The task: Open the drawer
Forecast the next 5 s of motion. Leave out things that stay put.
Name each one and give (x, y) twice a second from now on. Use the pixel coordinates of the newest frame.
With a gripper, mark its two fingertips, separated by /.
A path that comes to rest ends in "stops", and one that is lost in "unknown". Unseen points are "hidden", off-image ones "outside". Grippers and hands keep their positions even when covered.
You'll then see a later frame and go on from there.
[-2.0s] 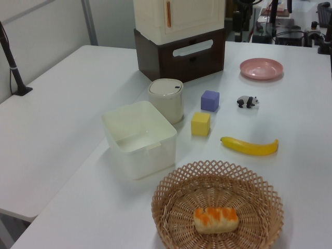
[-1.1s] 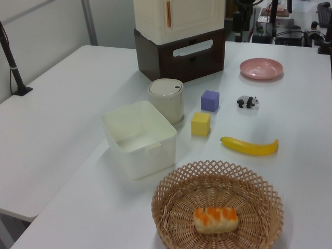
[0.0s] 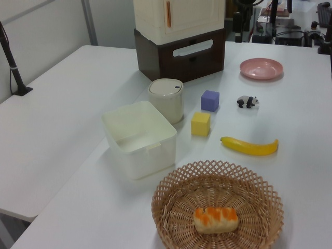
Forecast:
gripper: (246, 31)/(239, 42) (246, 32)/(239, 42) (246, 32)/(239, 43) (244, 36)/(237, 47) (236, 40)/(232, 51) (223, 47)/(223, 60) (214, 47)/(214, 60) (206, 49)/(207, 64) (201, 47)/(205, 62) (198, 45)/(205, 61) (197, 42)/(205, 57)

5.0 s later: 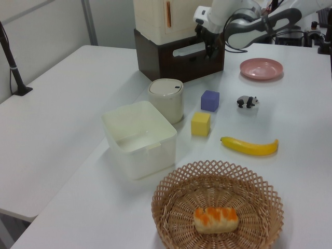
gripper: (197, 42)/(205, 57) (194, 48)/(203, 62) (193, 45)/(200, 59) (193, 44)/(199, 57) (193, 47)/(198, 58) (193, 48)/(198, 58) (194, 49)/(198, 58) (194, 50)/(196, 55) (194, 50)/(195, 53) (196, 51)/(197, 54) (201, 54)/(203, 57)

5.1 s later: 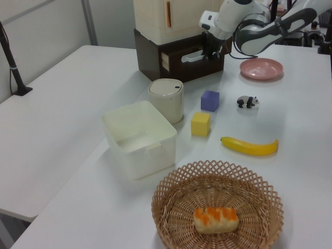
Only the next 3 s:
gripper: (203, 55)/(204, 58) (206, 57)/(207, 60) (211, 60)/(212, 63) (214, 57)/(218, 66) (219, 50)/(226, 65) (225, 48)/(225, 62) (242, 37)/(237, 49)

